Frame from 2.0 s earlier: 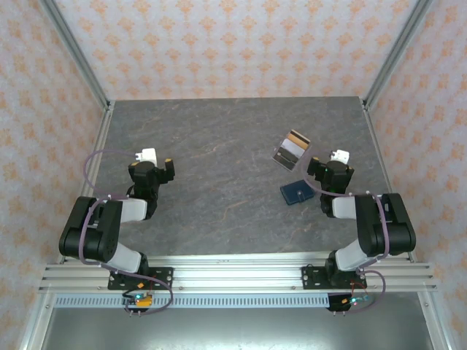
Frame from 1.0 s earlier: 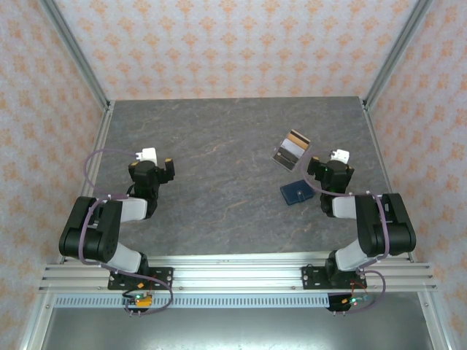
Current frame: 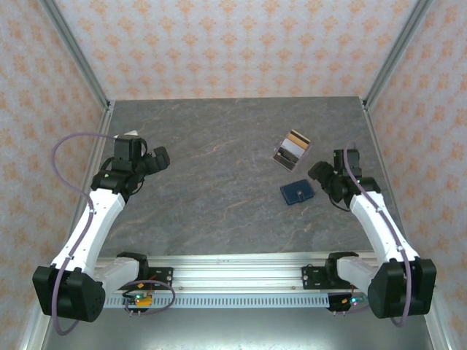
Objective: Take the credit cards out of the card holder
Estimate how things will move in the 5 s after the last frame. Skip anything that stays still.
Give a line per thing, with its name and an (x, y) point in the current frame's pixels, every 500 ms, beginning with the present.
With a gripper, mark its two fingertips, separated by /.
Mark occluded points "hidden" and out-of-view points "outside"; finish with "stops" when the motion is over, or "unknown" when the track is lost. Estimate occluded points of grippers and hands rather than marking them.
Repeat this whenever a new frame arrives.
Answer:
navy blue card holder: (297, 192) (297, 192) (285, 187) (263, 188) (242, 190) (239, 189) (239, 188) (239, 186) (238, 185) stops
robot's left gripper: (134, 164)/(161, 155) (138, 166)/(164, 158) (152, 170)/(177, 162) (181, 179)/(204, 174) (214, 183)/(231, 180) (222, 189)/(236, 186) (228, 189)/(239, 186) (234, 185)/(235, 184) (231, 182)/(233, 182) stops
robot's right gripper: (315, 173)/(330, 187) (305, 189)/(315, 199) (291, 185)/(300, 191) (247, 184)/(258, 186) (253, 186)/(260, 188) (250, 190)/(256, 192) (249, 190)/(254, 191) (251, 191)/(257, 193) (245, 180)/(251, 186) (238, 181)/(243, 185) (239, 184)/(243, 187)

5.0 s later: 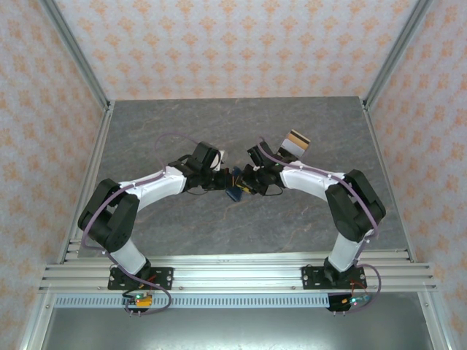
navy blue card holder: (236, 184) (236, 185) (233, 185) (230, 187) (226, 187) (220, 184) (211, 182) (218, 182) (226, 182) stops
robot's left gripper: (231, 183)/(232, 183) (231, 183)/(232, 183) (227, 184)/(228, 184) (218, 184)/(230, 181) (194, 181)/(215, 174) (169, 187)/(192, 174) (166, 184)/(187, 171) (194, 179)/(208, 171) (231, 171)/(235, 169) (237, 177)/(238, 176) (237, 178)/(238, 178)
robot's right gripper: (239, 184)/(243, 187) (241, 185)/(243, 186) (249, 191)/(250, 191) (246, 189)/(250, 191) (245, 191)/(247, 192) (230, 178)/(230, 178) (219, 172)/(220, 172) (244, 176)/(244, 177) (255, 179)/(256, 180) (254, 183)/(257, 184) (255, 176)/(258, 177)

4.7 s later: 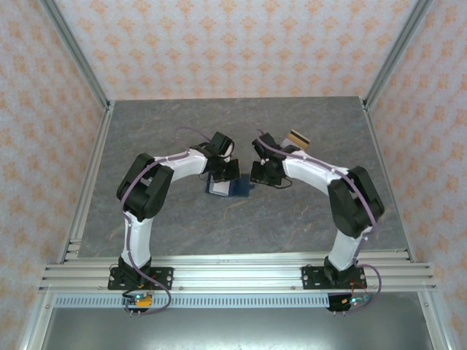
navy blue card holder: (228, 184) (228, 185) (228, 185) (228, 185) (228, 185) (228, 185) (228, 185) (232, 185) (239, 184) stops
robot's left gripper: (237, 177)/(238, 177) (237, 178)/(238, 178) (237, 176)/(241, 175) (213, 170)/(225, 166) (211, 178)/(224, 174) (214, 182)/(227, 178) (220, 183)/(232, 179) (231, 183)/(241, 178) (236, 183)/(245, 179) (245, 179)/(253, 175) (245, 176)/(253, 172)
robot's right gripper: (255, 179)/(262, 181) (248, 182)/(249, 183) (245, 189)/(247, 189) (244, 188)/(249, 191) (244, 188)/(249, 191) (244, 188)/(249, 191) (244, 189)/(249, 191) (247, 189)/(252, 191) (250, 185)/(255, 187) (251, 180)/(255, 183) (252, 185)/(255, 187)

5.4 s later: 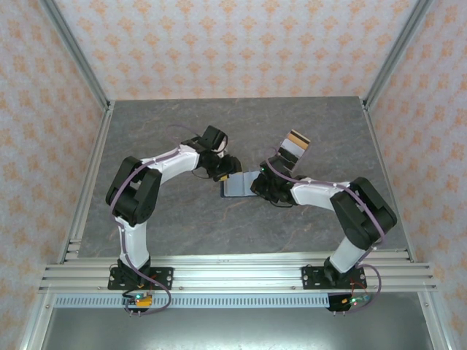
robot's left gripper: (229, 177)/(239, 172) (226, 181)/(237, 177) (228, 181)/(238, 177) (235, 182)/(240, 180) (238, 181)/(245, 178) (242, 176)/(249, 172) (249, 177)/(258, 171) (241, 178)/(251, 171) (223, 177)/(238, 171) (225, 182)/(240, 178) (226, 182)/(239, 178)
robot's right gripper: (254, 187)/(258, 189) (254, 187)/(257, 189) (253, 186)/(256, 189) (252, 186)/(256, 188) (253, 186)/(257, 189) (255, 184)/(259, 187) (262, 178)/(267, 182) (254, 184)/(257, 186) stops

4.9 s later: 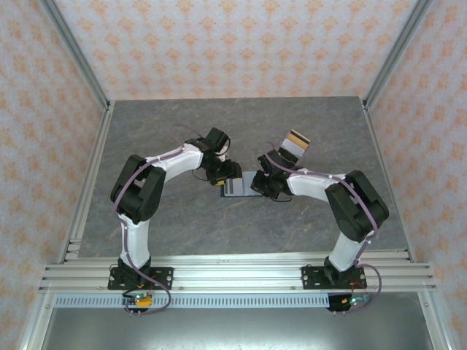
navy blue card holder: (242, 184) (242, 184) (242, 184) (242, 184) (242, 184) (242, 184) (242, 184) (232, 186) (228, 187) stops
robot's left gripper: (226, 182)/(239, 178) (228, 182)/(241, 178) (227, 181)/(241, 178) (226, 182)/(239, 179) (227, 183)/(239, 181) (232, 183)/(242, 180) (234, 182)/(237, 181) (225, 184)/(233, 182) (232, 181)/(243, 176) (222, 184)/(228, 181) (222, 183)/(229, 180)
robot's right gripper: (255, 187)/(258, 188) (255, 187)/(258, 188) (255, 187)/(258, 188) (255, 187)/(258, 189) (255, 187)/(258, 189) (255, 187)/(258, 189) (254, 187)/(257, 189) (253, 185)/(259, 189) (256, 183)/(261, 185) (243, 186)/(245, 187) (243, 190)/(245, 190)

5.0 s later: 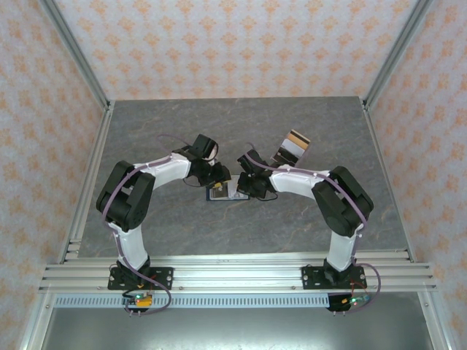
white credit card: (233, 187) (232, 187) (231, 186) (231, 185) (228, 185) (224, 183) (215, 172) (221, 156) (230, 145) (245, 141) (275, 135)
robot's left gripper: (222, 183)/(229, 180) (224, 185)/(230, 182) (226, 183)/(230, 181) (228, 182)/(229, 181) (224, 182)/(225, 182) (220, 181)/(220, 181) (208, 166)/(208, 166) (216, 147)/(216, 147) (218, 145)/(218, 145) (201, 156)/(212, 149) (172, 166)/(197, 161)
robot's right gripper: (243, 190)/(245, 190) (240, 190)/(242, 191) (240, 190)/(241, 190) (240, 190)/(241, 190) (240, 190)/(242, 190) (240, 190)/(242, 190) (234, 169)/(244, 173) (227, 147)/(237, 155) (227, 141)/(230, 145) (240, 143)/(240, 143) (279, 131)/(279, 131)

